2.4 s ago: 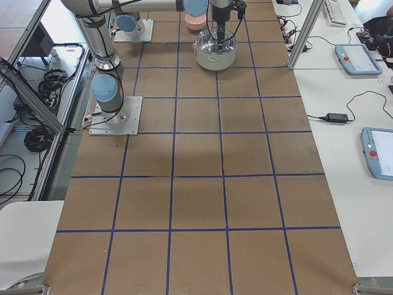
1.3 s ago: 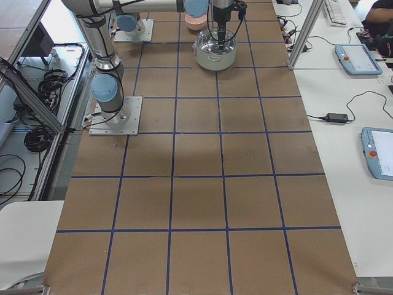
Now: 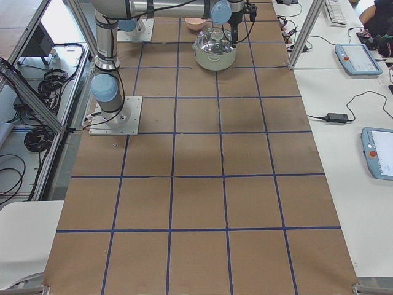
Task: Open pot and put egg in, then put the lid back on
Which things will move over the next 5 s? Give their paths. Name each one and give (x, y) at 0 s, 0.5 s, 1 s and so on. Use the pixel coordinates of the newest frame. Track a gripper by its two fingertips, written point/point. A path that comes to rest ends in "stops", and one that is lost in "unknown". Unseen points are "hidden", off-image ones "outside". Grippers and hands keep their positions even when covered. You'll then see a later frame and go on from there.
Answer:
glass pot lid: (216, 40) (216, 40) (216, 40) (216, 40) (216, 40) (216, 40) (216, 40) (218, 39) (223, 36) (225, 40) (225, 47)
robot's left gripper: outside outside outside outside (196, 3)/(197, 9) (195, 10)/(196, 16) (194, 12)/(196, 19) (194, 14)/(195, 21) (193, 14)/(195, 21) (193, 15)/(195, 22) (192, 18)/(194, 25)
robot's right gripper: (232, 38)/(233, 49) (232, 27)/(231, 37) (226, 28)/(226, 38) (222, 31)/(222, 40) (221, 32)/(221, 40) (220, 32)/(219, 39) (219, 34)/(219, 39) (219, 33)/(219, 39) (227, 27)/(226, 33) (236, 38)/(236, 45) (233, 46)/(233, 54)

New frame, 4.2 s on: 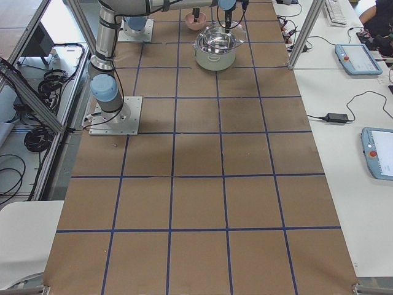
glass pot lid: (225, 36) (225, 42) (225, 49) (225, 55) (226, 54) (227, 53) (227, 52) (222, 48) (218, 46) (215, 46) (214, 45)
brown egg: (195, 23) (195, 23) (195, 23) (195, 23) (195, 23) (195, 23) (197, 22) (202, 19) (207, 22) (211, 32) hidden
robot's left gripper: (193, 14)/(195, 22) (193, 16)/(194, 23) (193, 19)/(194, 25) (193, 20)/(194, 26) (193, 21)/(194, 26) (193, 23)/(194, 26) (193, 23)/(194, 26) (200, 15)/(200, 19) (210, 12)/(212, 15) (214, 25)/(215, 29) (213, 31)/(214, 35)
robot's right gripper: (231, 28)/(230, 34) (236, 43)/(236, 50) (232, 45)/(232, 53) (227, 45)/(227, 52) (227, 45)/(228, 52) (229, 45)/(230, 52) (232, 41)/(233, 48) (227, 36)/(227, 43) (218, 35)/(219, 42) stops

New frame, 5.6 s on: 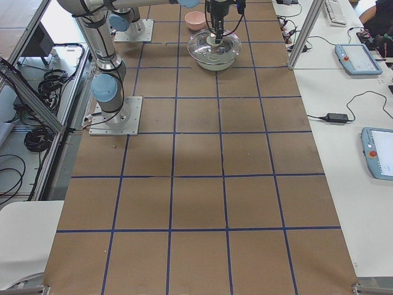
glass pot lid: (214, 45) (215, 45) (221, 40) (227, 36) (225, 36) (223, 38) (220, 39) (219, 39) stops
robot's left gripper: (214, 20)/(216, 27) outside/(208, 6) outside outside outside stops
robot's right gripper: (217, 36)/(218, 43) (217, 36)/(218, 43) (224, 32)/(226, 39) (230, 27)/(231, 33) (229, 28)/(229, 34) (226, 31)/(227, 37) (223, 30)/(223, 36) (219, 32)/(220, 37) stops

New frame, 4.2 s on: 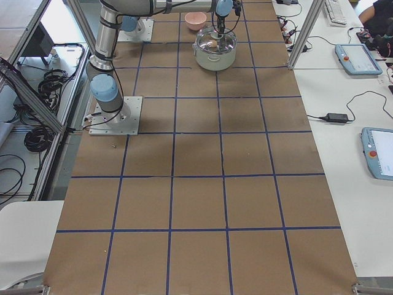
robot's right gripper: (219, 32)/(220, 37) (219, 32)/(219, 38) (219, 32)/(219, 38) (219, 33)/(219, 39) (218, 34)/(219, 40) (218, 32)/(219, 41) (220, 25)/(221, 35) (219, 19)/(217, 30) (215, 29)/(212, 41) (216, 32)/(214, 43) (217, 32)/(214, 43)

